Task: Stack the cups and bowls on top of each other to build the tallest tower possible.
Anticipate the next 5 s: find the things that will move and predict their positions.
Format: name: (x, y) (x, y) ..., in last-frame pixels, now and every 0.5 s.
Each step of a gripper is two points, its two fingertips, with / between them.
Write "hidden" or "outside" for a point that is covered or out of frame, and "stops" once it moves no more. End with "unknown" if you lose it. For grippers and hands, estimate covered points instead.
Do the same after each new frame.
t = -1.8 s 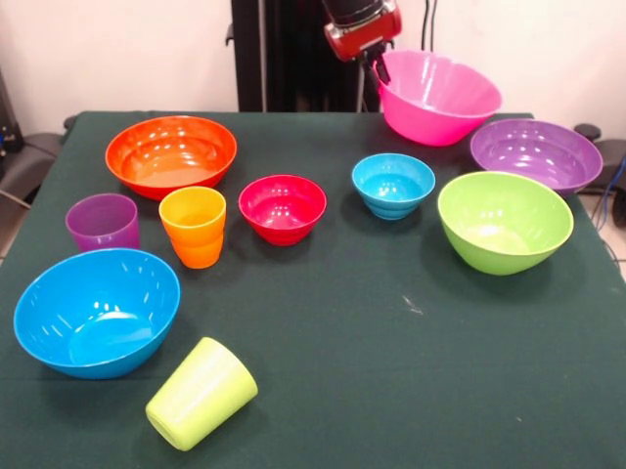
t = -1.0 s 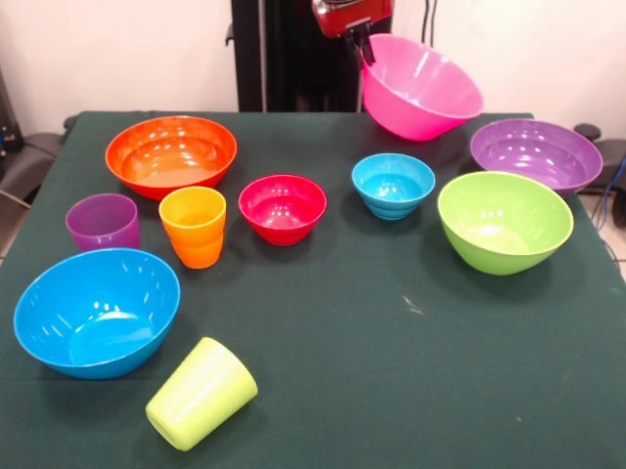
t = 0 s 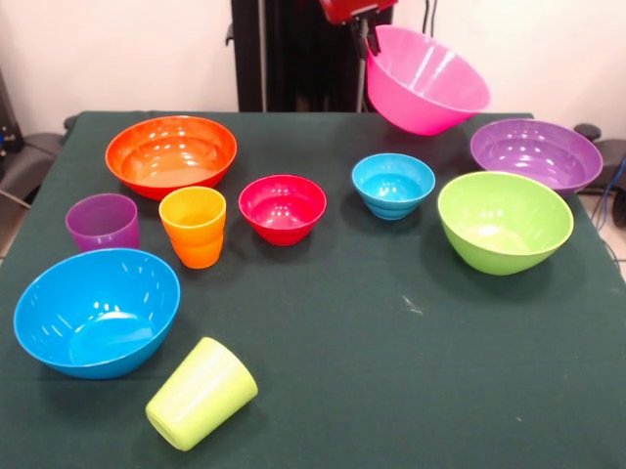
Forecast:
large pink bowl: (426, 80) (417, 69) (400, 50) (404, 46) (411, 44) (429, 53) (457, 65) (471, 81) (477, 107) (481, 128) (463, 147)
gripper: (374, 55)/(374, 55) (364, 40)/(364, 40) (348, 16)/(348, 16) (351, 4)/(351, 4) outside (377, 10)/(377, 10) (406, 27)/(406, 27) (421, 44)/(421, 44) (422, 72)/(422, 72) (418, 94)/(418, 94) (409, 122)/(409, 122)

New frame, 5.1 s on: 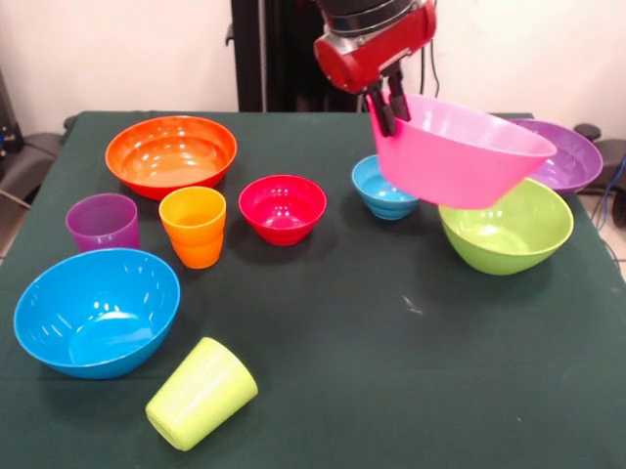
large pink bowl: (459, 150) (421, 157) (409, 165) (415, 191) (416, 209) (406, 217) (402, 222) (401, 222) (404, 222) (405, 222) (398, 220)
gripper: (403, 126)/(403, 126) (365, 136)/(365, 136) (346, 147)/(346, 147) (348, 168)/(348, 168) (357, 190)/(357, 190) (353, 196)/(353, 196) (347, 200)/(347, 200) (347, 199)/(347, 199) (351, 199)/(351, 199) (351, 199)/(351, 199) (347, 196)/(347, 196)

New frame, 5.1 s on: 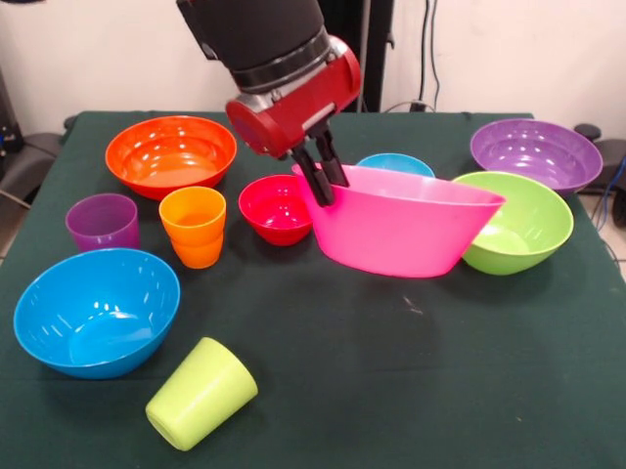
large pink bowl: (396, 220) (365, 204) (354, 195) (325, 298) (332, 312) stops
light green cup: (202, 394) (202, 394) (202, 394) (198, 396) (193, 399) (188, 396) stops
gripper: (342, 194)/(342, 194) (310, 168)/(310, 168) (300, 156)/(300, 156) (323, 141)/(288, 165) (331, 137)/(296, 161) (327, 129)/(291, 152) (327, 110)/(292, 133) (314, 85)/(281, 105) (297, 74)/(265, 93) (295, 69)/(263, 88) (285, 53)/(253, 73)

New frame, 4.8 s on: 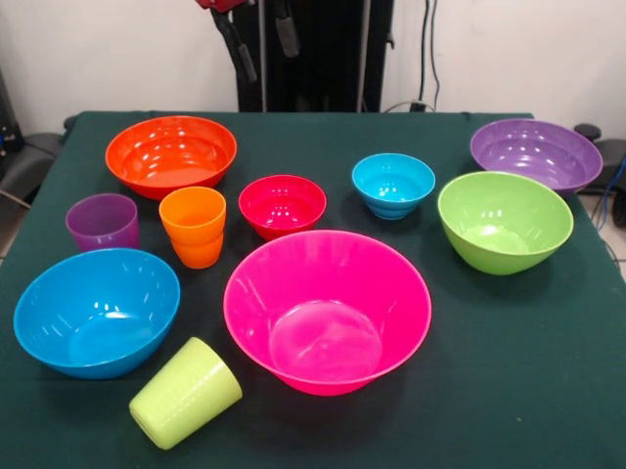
gripper: (294, 55)/(262, 75) (278, 53)/(245, 71) (272, 45)/(238, 62) (244, 25)/(209, 37) (178, 3)/(140, 6) (154, 6)/(114, 4) (182, 20)/(144, 18) (197, 42)/(161, 40) (207, 58)/(173, 58) (224, 82)/(192, 84) (240, 105)/(210, 109)

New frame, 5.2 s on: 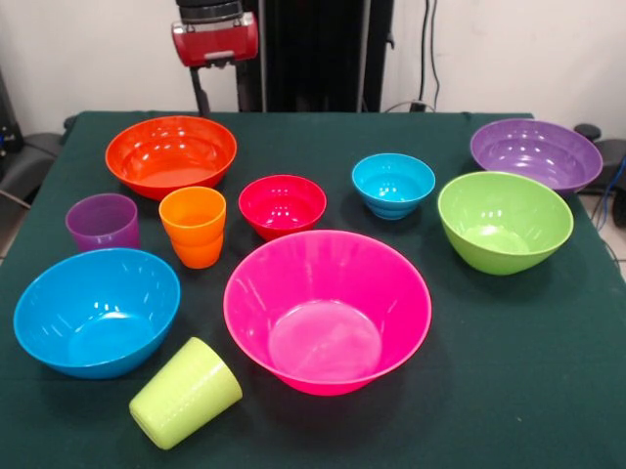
orange cup: (194, 227) (194, 227) (194, 227) (194, 227) (194, 227) (194, 227) (194, 227) (194, 227) (194, 227) (195, 220) (199, 212)
gripper: (246, 110)/(216, 115) (256, 118)/(227, 123) (265, 134)/(235, 140) (273, 152)/(243, 160) (273, 160)/(244, 169) (264, 156)/(234, 165) (236, 145)/(204, 151) (226, 155)/(192, 161) (237, 177)/(206, 185) (240, 185)/(209, 194) (242, 189)/(212, 198)

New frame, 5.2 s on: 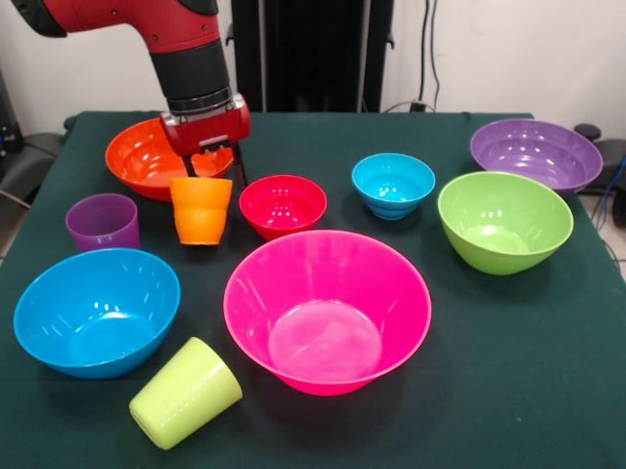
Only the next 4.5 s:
orange cup: (201, 210) (201, 220) (190, 220) (193, 216) (208, 205) (231, 185) (238, 166) (252, 162) (306, 158) (340, 144)
gripper: (243, 189)/(214, 198) (226, 193)/(226, 193) (217, 191)/(217, 191) (212, 185)/(212, 185) (234, 174)/(234, 174) (262, 153)/(262, 153) (268, 134)/(268, 134) (283, 129)/(283, 129) (334, 125)/(334, 125) (377, 113)/(377, 113)

